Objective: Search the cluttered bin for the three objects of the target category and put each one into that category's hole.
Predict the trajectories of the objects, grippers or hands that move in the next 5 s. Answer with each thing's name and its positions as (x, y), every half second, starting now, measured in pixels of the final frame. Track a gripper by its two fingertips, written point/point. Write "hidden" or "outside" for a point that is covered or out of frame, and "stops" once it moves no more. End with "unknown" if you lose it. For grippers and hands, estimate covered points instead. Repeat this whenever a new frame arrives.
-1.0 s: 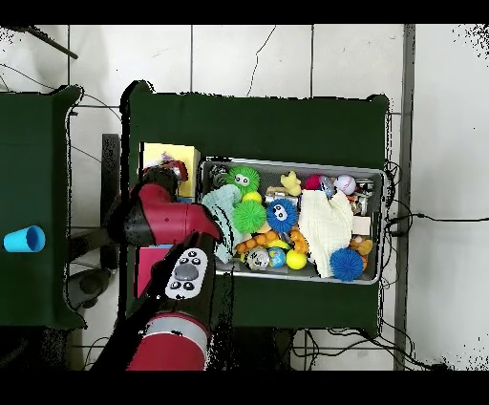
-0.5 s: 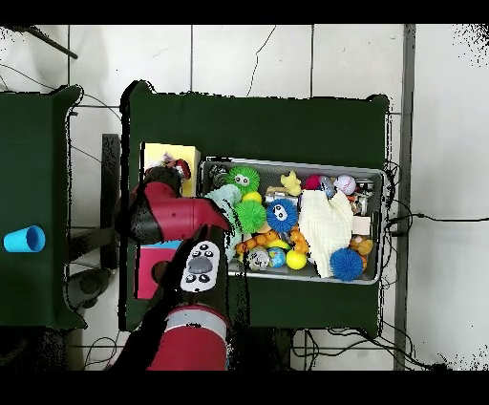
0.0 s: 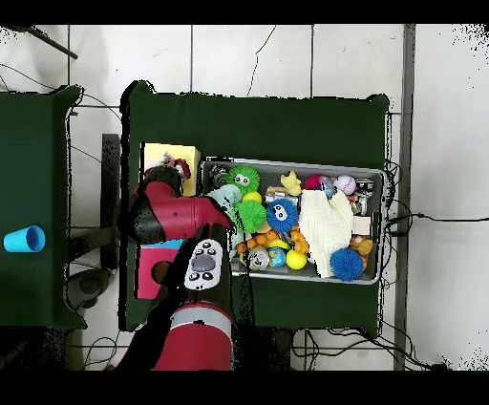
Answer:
gripper: (172, 155)/(172, 155) (173, 162)/(173, 162) (170, 180)/(170, 180) (156, 187)/(156, 187) (141, 195)/(141, 195) (146, 199)/(146, 199) (145, 202)/(145, 202) (130, 207)/(130, 207) (133, 202)/(133, 202) (135, 197)/(135, 197) (134, 188)/(134, 188)

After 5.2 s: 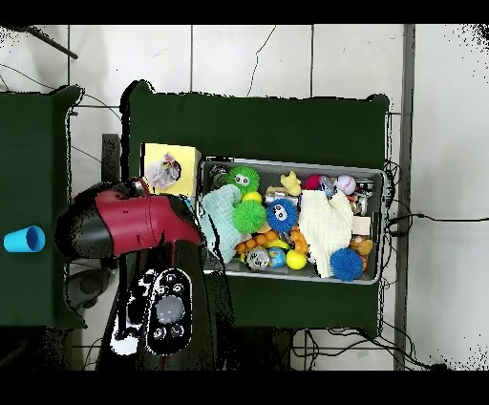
gripper: (134, 185)/(134, 185) (138, 170)/(138, 170) (156, 165)/(156, 165) (166, 166)/(166, 166) (169, 165)/(169, 165) (167, 156)/(167, 156) (167, 156)/(167, 156) (165, 163)/(165, 163) (155, 154)/(155, 154) (189, 137)/(189, 137) (217, 135)/(217, 135)

